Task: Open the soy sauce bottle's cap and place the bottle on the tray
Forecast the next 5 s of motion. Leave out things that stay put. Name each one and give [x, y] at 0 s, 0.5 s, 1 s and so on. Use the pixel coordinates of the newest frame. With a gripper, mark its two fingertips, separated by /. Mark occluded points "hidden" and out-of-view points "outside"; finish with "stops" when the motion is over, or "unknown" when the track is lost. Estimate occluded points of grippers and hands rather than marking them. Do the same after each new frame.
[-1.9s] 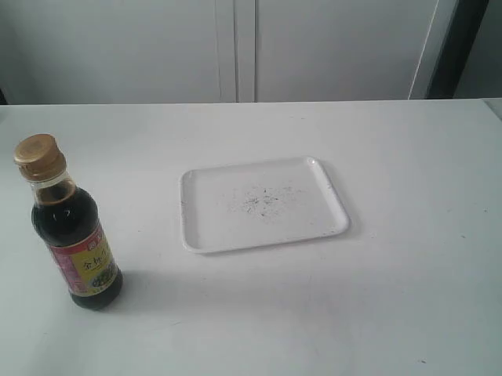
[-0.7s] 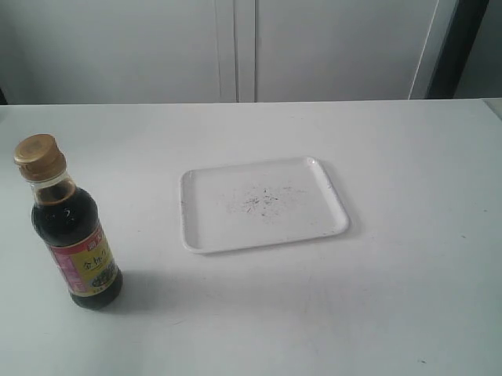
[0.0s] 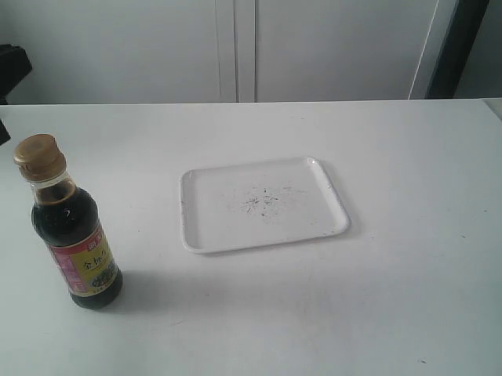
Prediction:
robot's left gripper: [11, 54]/[26, 58] [8, 65]/[74, 88] [34, 100]/[94, 122] [31, 144]/[93, 171] [24, 164]/[89, 196] [37, 181]/[98, 209] [43, 196]/[102, 225] [50, 216]/[106, 245] [70, 216]/[124, 250] [64, 222]/[119, 258] [71, 225]/[110, 252]

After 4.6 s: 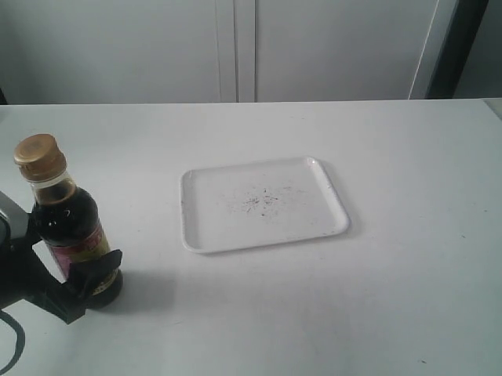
robot's left gripper: [63, 221]/[116, 255] [71, 225]/[110, 252] stops
robot's right gripper: outside outside outside outside outside outside [440, 8]/[440, 8] [331, 58]/[331, 58] [265, 101]/[265, 101] [201, 129]/[201, 129] [149, 128]/[149, 128]

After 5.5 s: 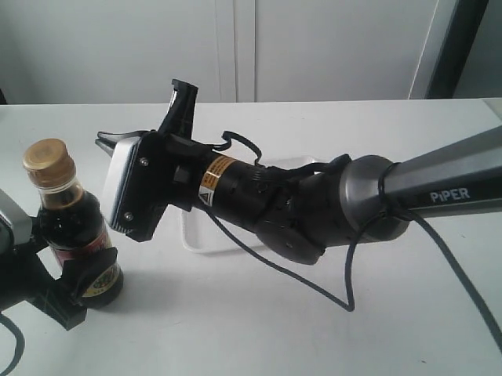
soy sauce bottle with flip cap: [76, 230] [76, 230] [76, 230] [74, 230] [73, 230] [73, 230] [73, 230] [73, 224] [80, 218] [78, 209] [77, 154]
robot's left gripper: [73, 225]/[112, 254] [73, 225]/[112, 254] [73, 225]/[112, 254] [73, 225]/[112, 254] [71, 225]/[110, 253] [71, 225]/[110, 253] [71, 225]/[110, 253] [69, 221]/[109, 242] [77, 215]/[115, 234] [75, 208]/[113, 225] [81, 157]/[120, 169]
robot's right gripper: [108, 137]/[108, 137] [85, 130]/[85, 130] [69, 134]/[69, 134] [56, 137]/[56, 137] outside [54, 65]/[54, 65] [181, 125]/[181, 125] [298, 185]/[298, 185] [349, 176]/[349, 176] [422, 136]/[422, 136] [440, 161]/[440, 161]

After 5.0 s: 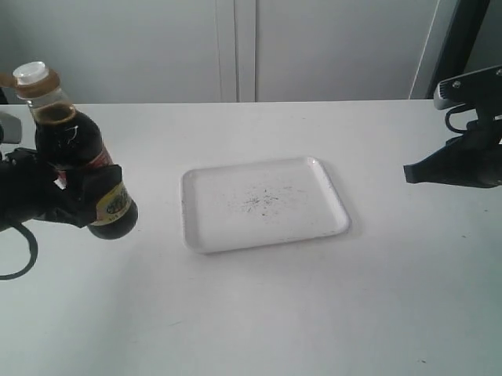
soy sauce bottle with flip cap: [77, 154] [146, 137] [213, 121] [249, 126] [267, 131] [268, 137] [269, 143] stops
robot's left gripper: [81, 157]/[120, 169] [141, 125]/[180, 144] [210, 125]/[246, 144] [244, 130]/[279, 150] [259, 137]/[292, 156] [254, 141]/[287, 160] [259, 146]/[292, 163] [259, 147]/[292, 164] [247, 133]/[296, 158] [239, 119]/[290, 147] [229, 122]/[281, 153]

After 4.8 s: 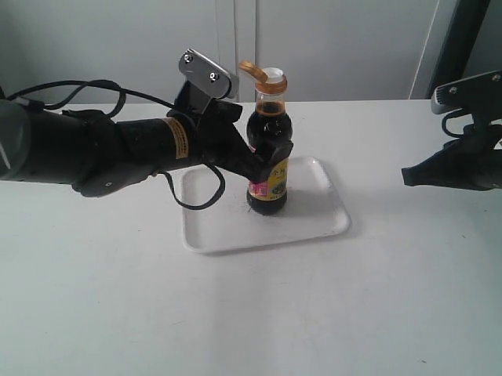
robot's left gripper: [235, 117]/[286, 147] [220, 120]/[273, 152] [190, 116]/[225, 139] [109, 113]/[112, 114] outside outside outside outside outside outside outside
robot's right gripper: [439, 163]/[439, 163] [439, 163]/[439, 163] [439, 163]/[439, 163] [439, 163]/[439, 163] [438, 172]/[438, 172] [408, 200]/[408, 200] [402, 163]/[402, 163] [452, 147]/[452, 147] [480, 118]/[480, 118] outside outside

